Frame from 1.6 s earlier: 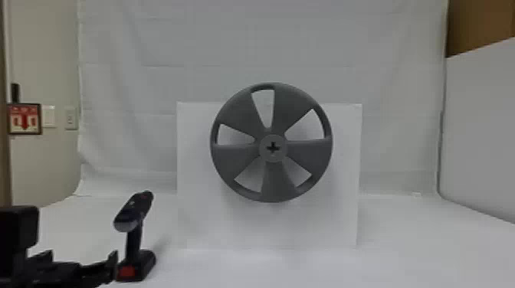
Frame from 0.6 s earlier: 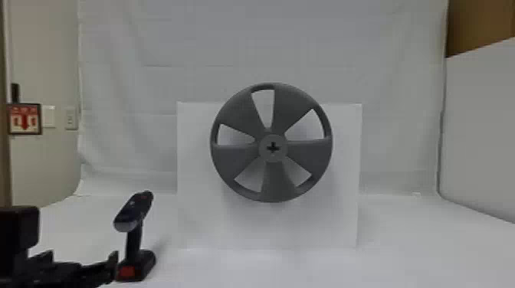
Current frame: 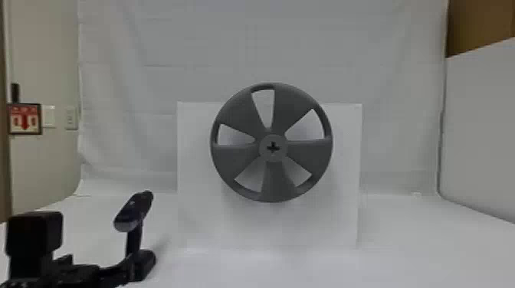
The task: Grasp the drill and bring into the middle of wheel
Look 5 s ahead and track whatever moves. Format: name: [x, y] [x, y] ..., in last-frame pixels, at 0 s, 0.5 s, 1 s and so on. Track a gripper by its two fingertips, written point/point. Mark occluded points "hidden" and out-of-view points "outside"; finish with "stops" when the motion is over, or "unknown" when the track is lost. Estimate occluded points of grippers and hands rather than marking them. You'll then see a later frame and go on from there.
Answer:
dark blue cordless drill: [134, 237] [134, 237] [134, 237] [134, 237] [134, 237] [134, 237] [134, 237] [132, 236] [130, 234] [127, 231] [127, 208]
robot's left gripper: [77, 256]/[132, 256] [95, 250]/[145, 249] [114, 241]/[160, 241] [119, 240]/[163, 241] [118, 238]/[161, 240] [117, 238]/[159, 239] [120, 238]/[153, 238] [133, 236]/[143, 237] [132, 237]/[142, 237] [129, 232]/[139, 232] [129, 211]/[140, 211]

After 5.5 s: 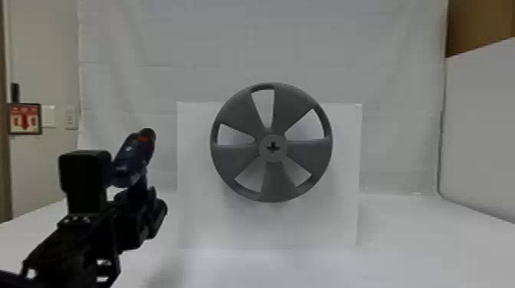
dark blue cordless drill: [138, 186] [175, 181] [218, 187] [238, 191] [250, 195] [253, 197] [254, 198] [254, 199] [256, 200] [260, 200] [260, 201]
robot's left gripper: [141, 189]/[153, 189] [181, 183]/[193, 184] [222, 189]/[235, 191] [241, 192]/[254, 194] [253, 197]/[265, 199] [259, 202]/[271, 204] [259, 205]/[270, 207] [256, 202]/[267, 203] [258, 203]/[269, 204] [262, 202]/[273, 204] [262, 202]/[273, 204]

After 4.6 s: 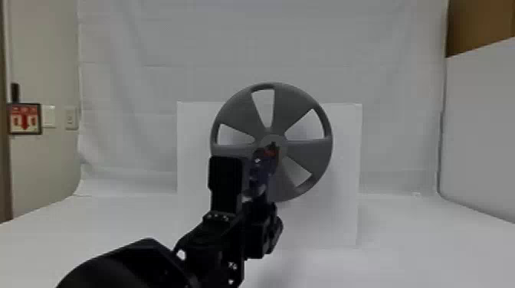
dark blue cordless drill: [261, 200] [260, 201] [260, 201] [261, 200] [258, 194] [225, 191] [183, 204] [183, 223] [182, 239] [182, 244] [184, 245]
robot's left gripper: [262, 202]/[273, 204] [262, 202]/[273, 204] [261, 202]/[272, 204] [261, 203]/[272, 205] [267, 196]/[279, 197] [224, 193]/[235, 193] [186, 209]/[197, 209] [186, 230]/[196, 230] [186, 241]/[196, 240] [185, 249]/[196, 249] [184, 252]/[195, 252]

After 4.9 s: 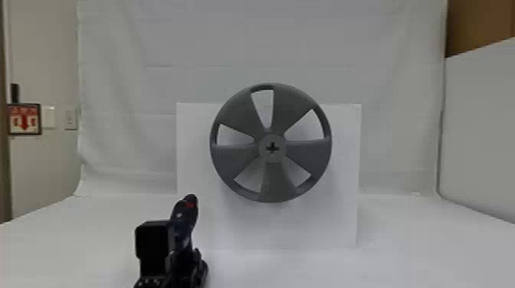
robot's left gripper: [185, 252]/[196, 252] [170, 252]/[205, 251] [161, 251]/[213, 250] [164, 238]/[215, 242] [152, 233]/[196, 249] [103, 234]/[146, 249] [37, 221]/[96, 228] [28, 229]/[91, 230] [26, 227]/[90, 227] [25, 229]/[89, 228] [23, 231]/[87, 229]

